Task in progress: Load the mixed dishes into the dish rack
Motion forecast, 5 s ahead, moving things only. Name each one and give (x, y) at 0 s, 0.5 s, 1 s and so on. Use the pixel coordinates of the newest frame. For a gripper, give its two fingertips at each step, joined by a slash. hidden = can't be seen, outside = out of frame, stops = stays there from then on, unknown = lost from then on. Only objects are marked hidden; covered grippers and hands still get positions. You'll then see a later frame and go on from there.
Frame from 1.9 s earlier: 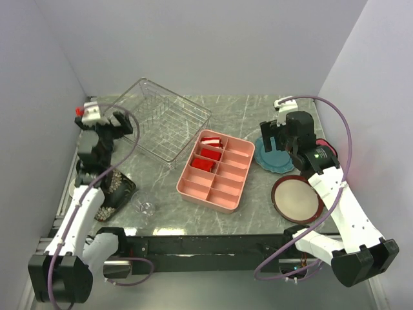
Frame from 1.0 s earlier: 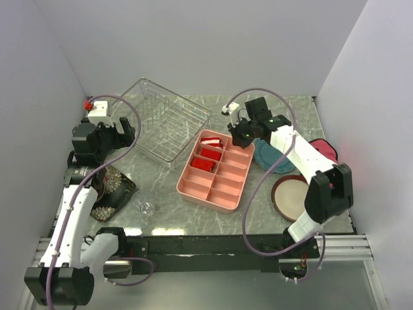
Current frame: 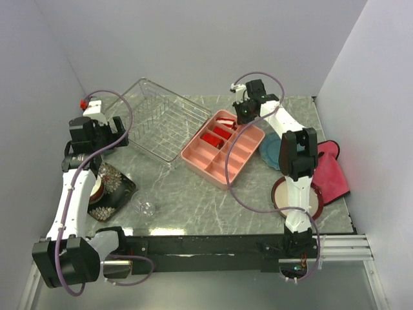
pink compartment tray: (223, 149) (242, 132) (263, 117) (267, 114) stops
wire dish rack: (160, 123) (160, 123) (160, 123) (160, 123) (160, 123) (160, 123) (160, 123) (162, 124) (175, 137) (184, 140) (191, 143)
robot's left gripper: (104, 136)/(127, 133) (106, 132)/(128, 129) (112, 127)/(133, 125) (112, 125)/(134, 124) (103, 122)/(125, 118) (113, 138)/(134, 133) (119, 144)/(139, 140) (117, 144)/(138, 141) (116, 142)/(137, 139) (125, 146)/(132, 145) (132, 149)/(132, 149)
robot's right gripper: (239, 123)/(239, 123) (257, 110)/(257, 110) (291, 108)/(291, 108) (252, 106)/(265, 102) (200, 117)/(211, 108) (200, 112)/(209, 105) (204, 110)/(209, 106) (210, 113)/(210, 113) (229, 140)/(229, 140) (237, 151)/(237, 151) (242, 156)/(242, 156)

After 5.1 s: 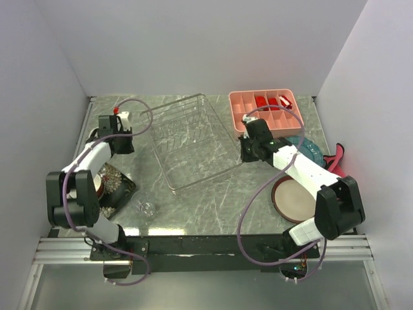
wire dish rack: (192, 143) (200, 148) (199, 150) stops
clear drinking glass: (145, 205) (145, 205) (145, 205) (145, 205) (145, 205) (145, 205) (145, 206) (145, 208) (147, 187) (165, 152) (194, 122)
robot's left gripper: (133, 149)/(133, 149) (154, 140)/(154, 140) (160, 137)/(160, 137) (161, 145)/(161, 145) (123, 140)/(141, 145) (134, 189)/(139, 206) (144, 204)/(145, 219) (146, 212)/(146, 212) (139, 192)/(139, 192) (169, 142)/(169, 142) (194, 122)/(195, 122)
robot's right gripper: (243, 157)/(243, 157) (246, 168)/(246, 168) (232, 186)/(237, 184) (236, 187)/(242, 184) (236, 184)/(248, 176) (238, 178)/(252, 167) (239, 173)/(253, 162) (241, 169)/(256, 158) (228, 146)/(243, 136) (219, 118)/(225, 123) (213, 113)/(217, 127)

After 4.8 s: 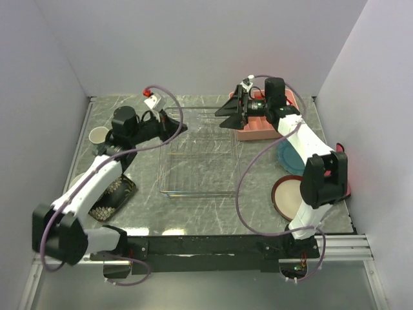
clear drinking glass: (188, 127) (201, 117) (211, 116) (215, 116) (216, 118) (216, 119) (219, 108) (224, 106) (223, 110) (218, 116) (210, 126)
robot's left gripper: (187, 127)/(187, 127) (199, 117)/(199, 117) (207, 118)/(207, 118) (209, 117)/(209, 117) (210, 117)/(210, 118) (209, 124)/(212, 126) (183, 123)/(189, 126) (185, 157)/(183, 169) (190, 186)/(187, 194) (191, 195)/(189, 201) (189, 199)/(186, 206)
robot's right gripper: (216, 114)/(220, 125) (213, 111)/(216, 126) (212, 108)/(214, 122) (213, 108)/(215, 123) (216, 110)/(218, 123) (218, 115)/(222, 125) (219, 100)/(229, 104) (219, 102)/(232, 100) (220, 107)/(233, 102) (215, 115)/(228, 110) (207, 128)/(218, 118)

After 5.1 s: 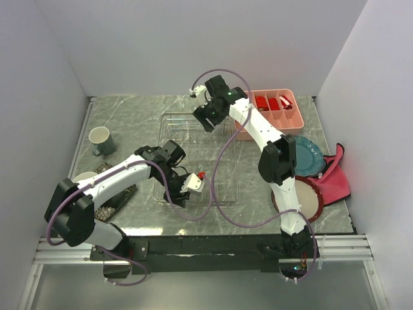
wire dish rack: (196, 158) (196, 158) (196, 159) (196, 159) (196, 159) (195, 159) (195, 161) (194, 161) (194, 161) (194, 162) (192, 166)
clear drinking glass: (208, 128) (213, 126) (213, 128) (212, 131) (211, 132) (211, 131) (214, 132) stops
robot's left gripper: (188, 200)/(185, 207) (188, 200)/(185, 208) (188, 199)/(185, 208) (188, 199)/(185, 208) (188, 199)/(185, 208) (182, 207)/(182, 208) (182, 203)/(180, 208) (183, 203)/(181, 209) (184, 201)/(182, 209) (188, 187)/(183, 207) (191, 174)/(187, 195)
robot's right gripper: (207, 130)/(217, 119) (213, 129)/(222, 117) (215, 133)/(223, 120) (215, 135)/(220, 122) (214, 136)/(218, 122) (214, 136)/(217, 122) (214, 137)/(218, 124) (216, 138)/(222, 127) (213, 139)/(218, 126) (213, 141)/(219, 127) (210, 144)/(219, 129)

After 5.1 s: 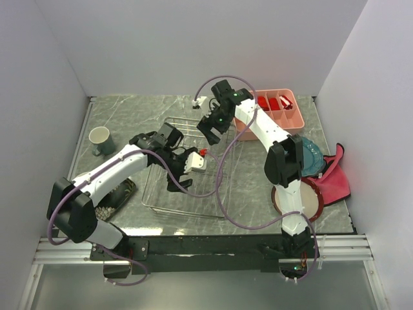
grey-green mug: (102, 141) (102, 141) (102, 141) (102, 141) (102, 141) (102, 141) (102, 141) (102, 139) (120, 122) (138, 105) (155, 97)
robot's left gripper: (191, 171)/(188, 192) (190, 165)/(188, 186) (175, 145)/(182, 164) (142, 130)/(160, 139) (108, 104)/(129, 111) (94, 125)/(113, 133) (102, 128)/(114, 132) (109, 137)/(114, 139) (117, 138)/(117, 138) (138, 101)/(138, 101) (157, 81)/(156, 80)
robot's right gripper: (210, 144)/(219, 130) (215, 141)/(228, 127) (217, 126)/(217, 126) (214, 132)/(214, 132) (218, 129)/(232, 117) (218, 134)/(235, 124) (219, 133)/(235, 124) (218, 135)/(234, 126) (217, 135)/(232, 129) (208, 123)/(221, 119) (192, 109)/(200, 109)

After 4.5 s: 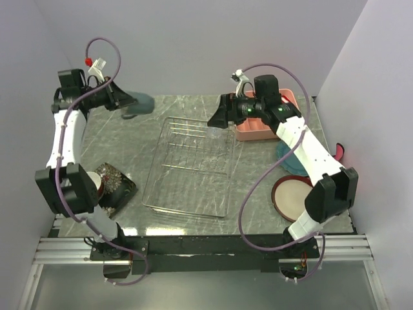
grey-green mug: (138, 105) (155, 97) (172, 90) (165, 91) (162, 92) (160, 97) (167, 100) (175, 102) (178, 118) (180, 126) (183, 130)
robot's left gripper: (138, 101)/(138, 101) (157, 81)/(156, 80) (165, 81)/(165, 80) (157, 82)/(157, 82) (156, 82)/(156, 81) (152, 88)/(151, 88) (151, 107)/(152, 88) (125, 110)/(133, 94) (115, 102)/(125, 87) stops
robot's right gripper: (208, 123)/(221, 119) (192, 109)/(200, 109) (173, 105)/(181, 108) (162, 105)/(169, 106) (153, 109)/(159, 111) (158, 112)/(159, 112) (174, 111)/(175, 110) (188, 109)/(189, 108) (191, 121)/(193, 119) (193, 127)/(194, 125) (195, 131)/(196, 129)

